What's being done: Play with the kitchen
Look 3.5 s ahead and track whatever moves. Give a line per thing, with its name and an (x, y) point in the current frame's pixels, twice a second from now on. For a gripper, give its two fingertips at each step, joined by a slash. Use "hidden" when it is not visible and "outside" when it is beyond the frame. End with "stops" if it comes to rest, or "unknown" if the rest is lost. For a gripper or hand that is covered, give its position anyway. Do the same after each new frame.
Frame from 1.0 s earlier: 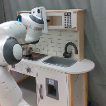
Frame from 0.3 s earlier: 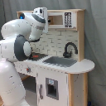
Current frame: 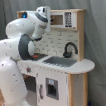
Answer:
gripper: (53, 21)/(53, 21) (52, 21)/(52, 21) (50, 19)/(50, 19) (47, 20)/(47, 20) (46, 15)/(46, 25) (45, 16)/(45, 26) (42, 17)/(43, 27) (40, 16)/(41, 27)

